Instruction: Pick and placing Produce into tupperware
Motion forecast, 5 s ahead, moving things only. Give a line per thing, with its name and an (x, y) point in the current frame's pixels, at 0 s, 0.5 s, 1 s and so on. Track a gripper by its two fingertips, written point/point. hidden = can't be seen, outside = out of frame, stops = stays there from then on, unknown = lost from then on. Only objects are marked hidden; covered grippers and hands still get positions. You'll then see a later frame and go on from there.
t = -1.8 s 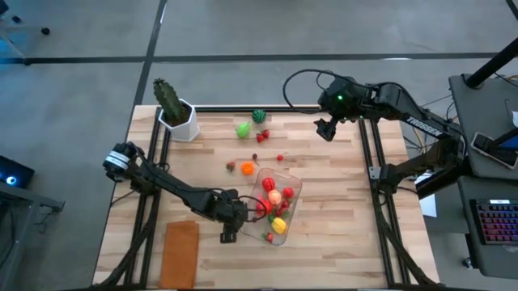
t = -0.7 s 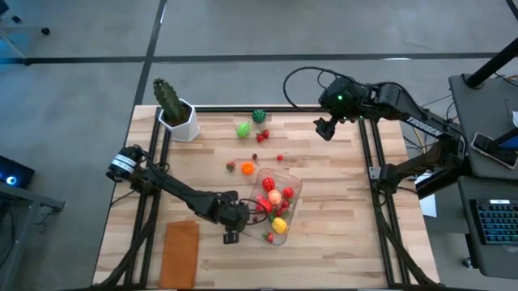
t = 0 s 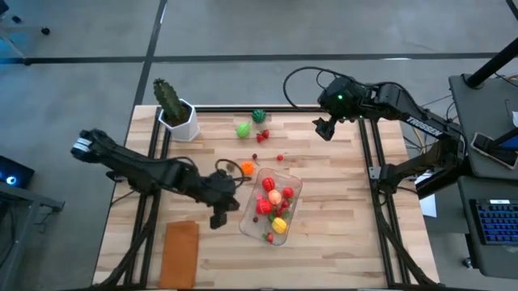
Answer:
robot's left gripper: (238, 206)/(238, 209) (265, 217)/(265, 222) (263, 205)/(265, 214) (242, 189)/(246, 198) (216, 172)/(221, 182) (205, 178)/(210, 186) stops
robot's right gripper: (314, 122)/(323, 106) (314, 122)/(323, 106) (313, 129)/(320, 112) (306, 134)/(315, 121) (291, 152)/(296, 139) (282, 159)/(281, 145) (287, 160)/(283, 145) (283, 161)/(280, 149) (281, 162)/(279, 153) (281, 162)/(280, 155) (276, 155)/(276, 150)

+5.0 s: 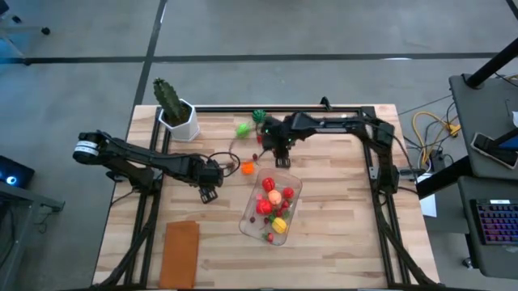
small red berry: hidden (283, 159) (288, 183) (289, 197) (289, 202) stops
strawberry with green leaves: (231, 167) (231, 167) (231, 167) (231, 167) hidden hidden hidden (240, 163) hidden (265, 224) (264, 227)
robot's left gripper: (207, 176)/(211, 185) (216, 175)/(219, 184) (217, 160)/(222, 168) (220, 159)/(224, 168) (227, 159)/(229, 168) (232, 164)/(233, 173) (234, 165)/(234, 170) (243, 173)/(243, 177) (262, 201)/(265, 209) (238, 174)/(244, 185) (240, 157)/(244, 168)
robot's right gripper: (276, 155)/(276, 150) (283, 159)/(282, 153) (288, 187)/(286, 181) (293, 191)/(290, 181) (298, 159)/(299, 146) (303, 154)/(305, 141) (303, 155)/(305, 143) (303, 153)/(305, 140) (300, 148)/(302, 136) (299, 148)/(301, 136) (299, 141)/(302, 129)

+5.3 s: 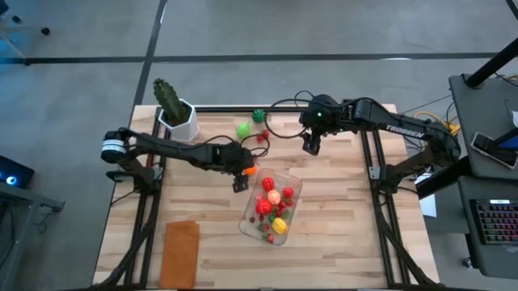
toy orange: (250, 167) (250, 166) (250, 165) (249, 164) (265, 187) (277, 207) (277, 210) stops
robot's left gripper: (246, 162)/(249, 175) (248, 163)/(250, 175) (251, 162)/(253, 174) (246, 160)/(248, 169) (265, 182)/(266, 193) (271, 191)/(276, 203) (243, 169)/(253, 180) (213, 153)/(225, 163) (204, 150)/(217, 160) stops
robot's right gripper: (300, 136)/(304, 125) (299, 133)/(304, 122) (299, 132)/(304, 122) (299, 133)/(304, 122) (303, 135)/(307, 124) (303, 137)/(307, 126) (287, 130)/(293, 122) (260, 112)/(268, 106) (252, 116)/(265, 110) (255, 114)/(268, 110) (253, 117)/(265, 113)

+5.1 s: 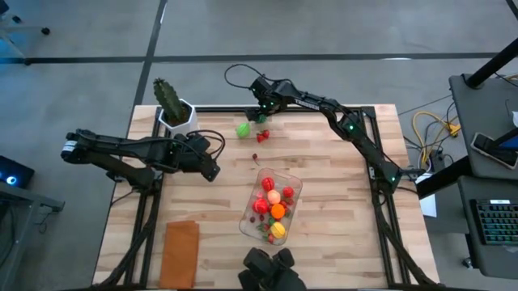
striped toy watermelon: (259, 116) (260, 116) (260, 116) (261, 116) hidden hidden hidden hidden hidden hidden (278, 188)
robot's left gripper: (203, 148)/(215, 159) (203, 148)/(215, 159) (203, 148)/(215, 159) (203, 148)/(215, 159) (203, 148)/(215, 159) (204, 148)/(216, 158) (206, 146)/(218, 157) (207, 156)/(221, 163) (208, 159)/(223, 163) (212, 156)/(227, 162) (226, 132)/(238, 139)
robot's right gripper: (253, 118)/(266, 114) (254, 118)/(266, 115) (254, 117)/(267, 114) (255, 119)/(267, 115) (255, 119)/(267, 116) (257, 118)/(268, 114) (266, 124)/(275, 115) (281, 167)/(287, 155) (276, 193)/(283, 180) (268, 175)/(276, 157) (285, 126)/(297, 112)

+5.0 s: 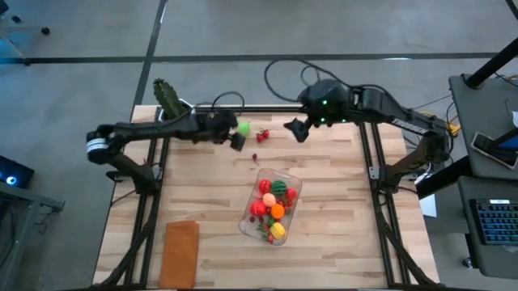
light green pear: (243, 129) (243, 129) (243, 129) (243, 129) (245, 135) (254, 162) (263, 190) (268, 206) stops
robot's left gripper: (226, 132)/(238, 139) (235, 127)/(245, 133) (239, 125)/(249, 132) (239, 125)/(247, 131) (241, 126)/(247, 131) (256, 155)/(259, 163) (264, 191)/(271, 200) (246, 164)/(259, 170) (240, 146)/(254, 150) (248, 151)/(261, 155) (248, 151)/(260, 155)
robot's right gripper: (285, 126)/(297, 112) (290, 120)/(304, 108) (290, 119)/(303, 108) (290, 119)/(304, 108) (290, 119)/(304, 108) (296, 122)/(309, 108) (310, 121)/(322, 107) (317, 127)/(330, 115) (315, 126)/(328, 114) (313, 123)/(327, 112) (312, 121)/(326, 111)

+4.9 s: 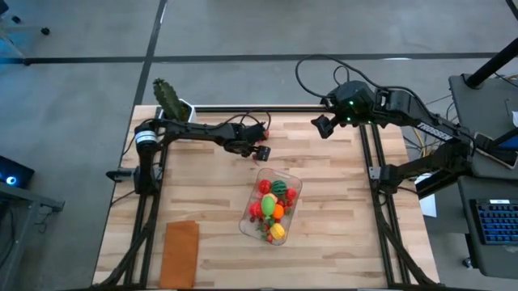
robot's left gripper: (248, 151)/(261, 155) (250, 151)/(259, 154) (250, 154)/(259, 155) (250, 154)/(259, 155) (251, 155)/(257, 155) (255, 156)/(260, 157) (253, 155)/(259, 156) (255, 156)/(258, 156) (258, 143)/(262, 144) (271, 186)/(273, 189) (269, 193)/(278, 199)
robot's right gripper: (312, 121)/(327, 110) (312, 121)/(327, 111) (312, 121)/(327, 111) (312, 121)/(327, 111) (312, 120)/(327, 110) (312, 120)/(327, 110) (312, 120)/(327, 110) (312, 120)/(327, 110) (313, 121)/(328, 110) (313, 125)/(326, 112) (311, 135)/(323, 123)

